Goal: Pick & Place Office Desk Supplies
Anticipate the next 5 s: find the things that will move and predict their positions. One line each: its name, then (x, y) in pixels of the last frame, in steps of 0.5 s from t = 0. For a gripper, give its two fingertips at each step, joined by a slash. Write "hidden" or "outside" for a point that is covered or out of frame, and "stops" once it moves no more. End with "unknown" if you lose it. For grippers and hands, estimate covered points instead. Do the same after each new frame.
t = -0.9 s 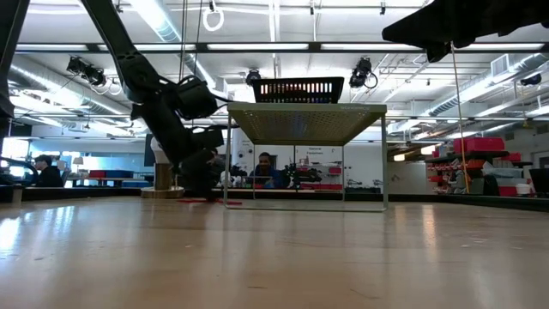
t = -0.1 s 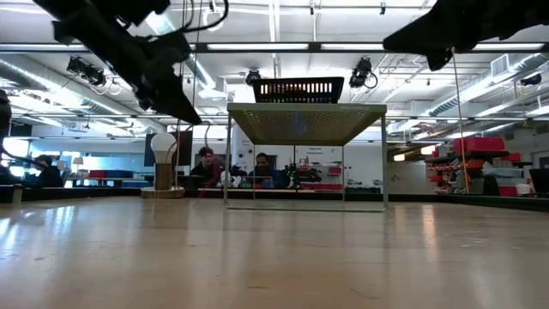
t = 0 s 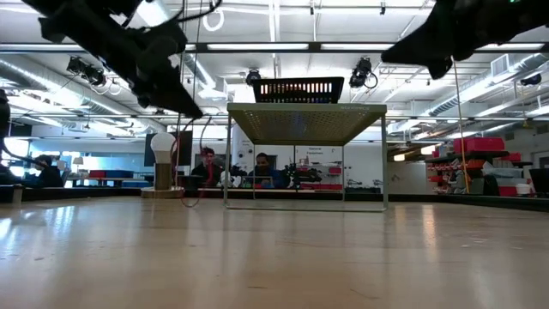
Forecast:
red cable: (191, 159) (203, 153) (260, 140) (272, 129) (290, 86) (307, 53) (309, 88) (305, 91) (300, 94) stops
robot's left gripper: (200, 118)/(201, 118) (215, 95)/(215, 95) (258, 89)/(258, 89) (282, 63)/(282, 63) (261, 43)/(263, 31) (187, 51)/(188, 42) (183, 72)/(183, 71) (171, 76)/(171, 76) (160, 78)/(160, 78) (157, 76)/(157, 76) (157, 74)/(157, 74)
robot's right gripper: (382, 55)/(382, 56) (364, 85)/(364, 92) (311, 90)/(319, 119) (255, 97)/(273, 123) (273, 70)/(274, 71) outside (321, 69)/(321, 69) (319, 95)/(327, 99) (334, 57)/(338, 62) (378, 72)/(378, 73) (419, 90)/(418, 90)

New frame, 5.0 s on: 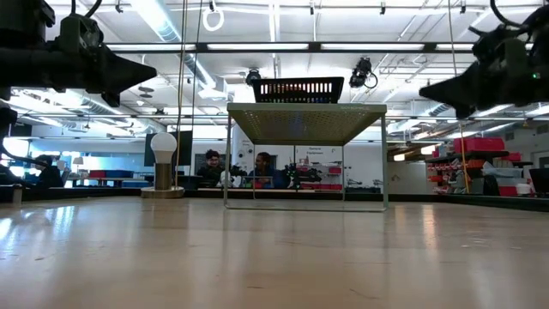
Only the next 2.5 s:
robot's left gripper: (157, 74)/(157, 74) (157, 87)/(157, 87) stops
robot's right gripper: (419, 90)/(418, 90) (415, 109)/(415, 110) (414, 115)/(414, 116) stops

